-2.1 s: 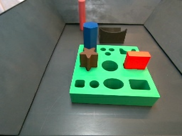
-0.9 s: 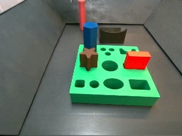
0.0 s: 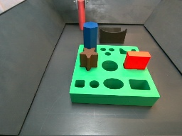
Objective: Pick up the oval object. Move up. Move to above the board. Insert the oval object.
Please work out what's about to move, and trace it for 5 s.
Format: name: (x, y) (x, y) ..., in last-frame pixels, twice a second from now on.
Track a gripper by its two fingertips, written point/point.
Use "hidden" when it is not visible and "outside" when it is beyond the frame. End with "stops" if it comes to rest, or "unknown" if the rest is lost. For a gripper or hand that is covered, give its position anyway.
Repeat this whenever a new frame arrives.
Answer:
red oval peg: (82, 14) (81, 15) (81, 12) (82, 5) (85, 0) hidden hidden (83, 0) (83, 0) (84, 0) (85, 0)
gripper: (85, 8)/(79, 8) (85, 9)/(78, 9) (85, 5)/(78, 6) outside outside outside outside outside outside outside outside

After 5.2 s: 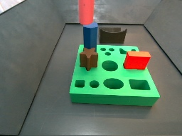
red oval peg: (86, 0) (85, 1) (84, 1) (85, 0) (85, 0) (86, 0) (92, 12) (100, 24) (108, 31) (114, 36) (119, 41)
gripper: outside outside outside outside outside outside outside (99, 3)/outside (109, 11)/(105, 8) (118, 12)/(111, 9) (124, 22)/(116, 18)

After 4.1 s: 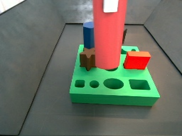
red oval peg: (109, 32) (115, 37) (120, 42) (121, 45) (119, 47) (118, 51) (117, 54) (115, 58) (113, 63) (113, 69) (113, 74)
green board with shaped holes: (113, 75) (113, 75) (113, 75) (113, 75) (113, 75) (112, 75) (112, 75) (112, 74) (111, 75) (110, 77) (109, 79)
gripper: (111, 11)/(106, 8) (120, 12)/(113, 9) (125, 27)/(116, 23) (125, 37)/(117, 32) (122, 39)/(116, 33) (121, 45)/(115, 39) (119, 50)/(113, 44) (117, 52)/(112, 45) (110, 61)/(107, 52) (112, 69)/(108, 59) (116, 78)/(112, 67)

